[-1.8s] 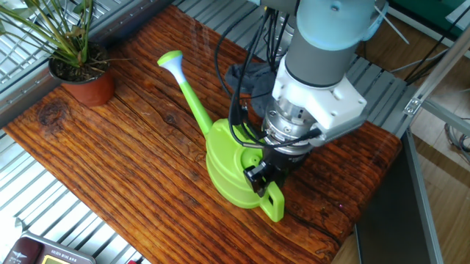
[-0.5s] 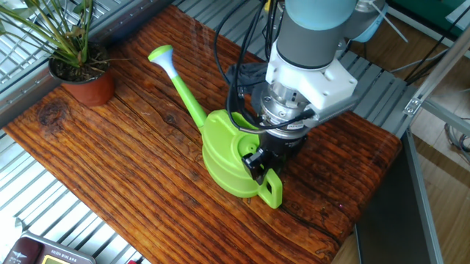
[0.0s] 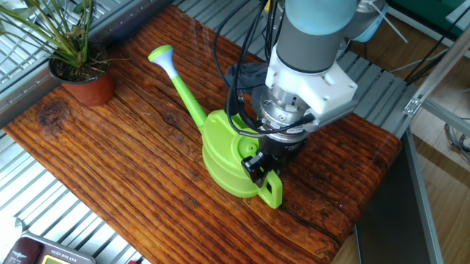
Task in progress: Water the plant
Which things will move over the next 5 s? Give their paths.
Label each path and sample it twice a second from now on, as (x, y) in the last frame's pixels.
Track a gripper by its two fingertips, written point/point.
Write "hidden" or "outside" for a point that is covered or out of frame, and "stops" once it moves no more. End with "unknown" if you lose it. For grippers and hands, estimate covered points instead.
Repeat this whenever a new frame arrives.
gripper: (277, 171)/(259, 181) (274, 171)/(261, 179) (268, 174)/(268, 174) (272, 172)/(272, 173) (273, 169)/(273, 169) (272, 166)/(271, 166) (270, 163)/(270, 163) (272, 158)/(271, 158) (269, 151)/(269, 152) (269, 148)/(269, 148) (270, 146)/(269, 146)

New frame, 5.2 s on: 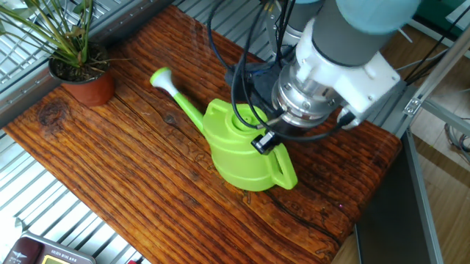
green watering can: (238, 142) (242, 144) (248, 146) (250, 149) (252, 153) (252, 154) (250, 153) (246, 152) (244, 152) (243, 157) (243, 156)
gripper: (270, 143)/(270, 144) (269, 131)/(269, 132) (276, 139)/(275, 140) (284, 157)/(284, 157) (292, 176)/(292, 176) (294, 184)/(294, 184) (292, 187)/(290, 188) (289, 185)/(283, 188) (292, 183)/(276, 191) (293, 181)/(274, 191) (293, 173)/(271, 184)

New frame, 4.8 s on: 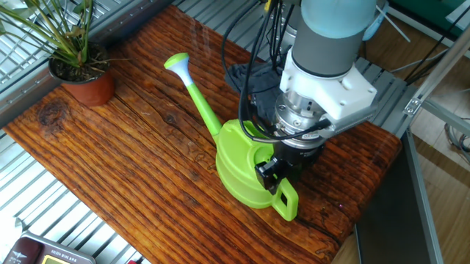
gripper: (295, 176)/(273, 188) (292, 170)/(269, 182) (288, 165)/(266, 177) (283, 157)/(260, 170) (274, 145)/(250, 160) (262, 132)/(241, 149) (256, 127)/(236, 145) (251, 128)/(234, 144) (249, 131)/(236, 143) (246, 137)/(240, 142) (244, 138)/(244, 139)

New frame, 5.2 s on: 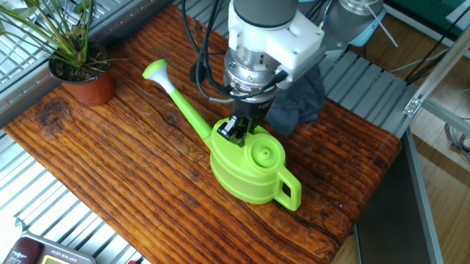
green watering can: (239, 153) (239, 151) (238, 148) (235, 142) (236, 139) (237, 136) (232, 132) (226, 128) (221, 124) (213, 115) (208, 110)
gripper: (244, 137)/(244, 137) (243, 133)/(243, 133) (241, 128)/(241, 128) (238, 120)/(238, 120) (240, 116)/(240, 117) (240, 114)/(239, 114) (237, 112)/(237, 112) (233, 109)/(232, 109) (219, 103)/(218, 103) (211, 93)/(210, 94) (209, 89)/(208, 89)

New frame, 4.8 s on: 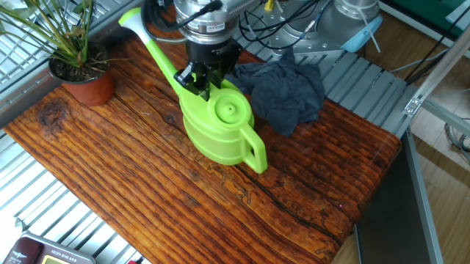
green watering can: (209, 112) (205, 106) (210, 113) (209, 111) (206, 108) stops
gripper: (210, 91)/(210, 92) (207, 87)/(206, 87) (211, 91)/(211, 91) (212, 90)/(212, 91) (207, 85)/(207, 85) (207, 84)/(207, 84) (203, 80)/(203, 80) stops

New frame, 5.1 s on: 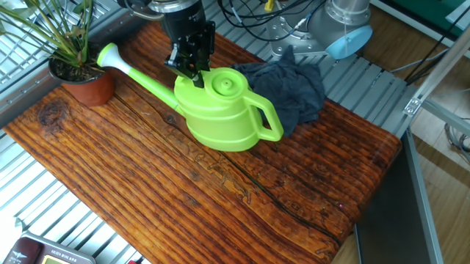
green watering can: (208, 105) (202, 104) (197, 103) (193, 102) (190, 99) (187, 96) (190, 102) (195, 110) (202, 116) stops
gripper: (205, 78)/(204, 79) (203, 78)/(203, 79) (199, 78)/(198, 79) (191, 77)/(190, 77) (185, 71)/(185, 71) (186, 73)/(185, 73) (188, 79)/(188, 79) (193, 87)/(193, 87) (198, 90)/(197, 91) (199, 91)/(199, 92) (197, 89)/(196, 89)

